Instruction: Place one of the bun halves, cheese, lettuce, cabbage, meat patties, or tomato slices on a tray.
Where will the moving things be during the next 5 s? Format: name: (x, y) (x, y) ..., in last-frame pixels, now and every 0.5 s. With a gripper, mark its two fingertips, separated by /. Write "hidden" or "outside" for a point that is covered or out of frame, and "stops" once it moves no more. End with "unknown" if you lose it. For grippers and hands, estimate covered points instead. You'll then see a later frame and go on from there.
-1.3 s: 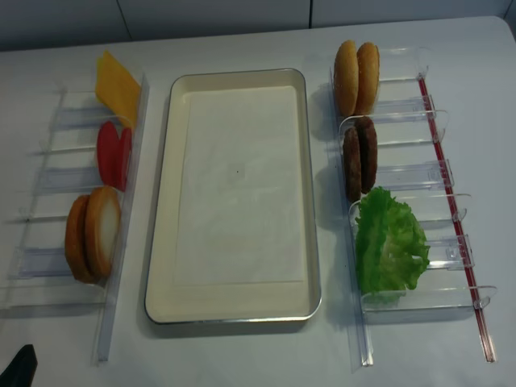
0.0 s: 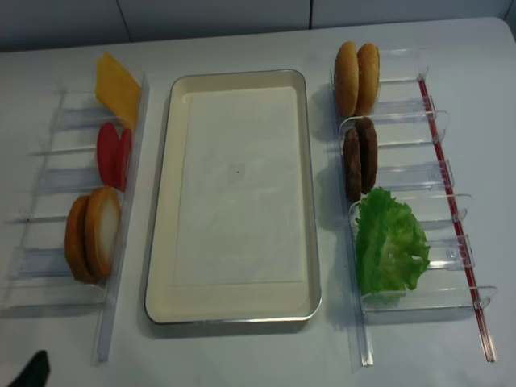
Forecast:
bun half with pale cut face: (102, 231) (102, 231) (102, 231) (102, 231) (102, 232) (102, 232) (112, 212) (162, 190) (224, 210) (232, 222) (240, 234)
black gripper: (0, 332)/(44, 352) (73, 269)/(68, 294) (97, 196)/(90, 219) (111, 176)/(100, 201) (113, 178)/(99, 202) (115, 181)/(99, 204) (117, 162)/(106, 186) (153, 142)/(152, 166) (212, 169)/(212, 190) (220, 185)/(217, 205) (228, 201)/(222, 219)

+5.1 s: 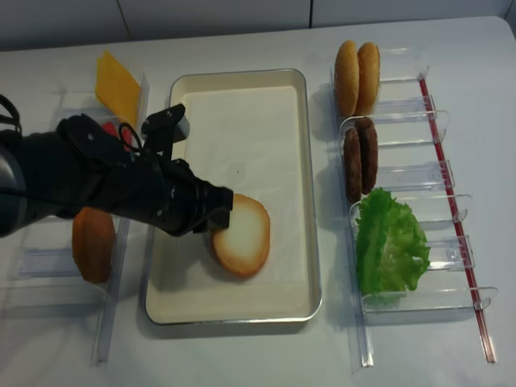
bun half with pale cut face: (241, 235) (244, 247) stops
black gripper: (230, 203)/(223, 222) (230, 210)/(233, 230) (192, 190)/(177, 212) (116, 162)/(111, 191) (47, 275)/(28, 358) (7, 344)/(38, 376) (4, 354)/(47, 375) (2, 347)/(45, 367) (1, 341)/(36, 360) (0, 337)/(27, 354) (0, 332)/(17, 348)

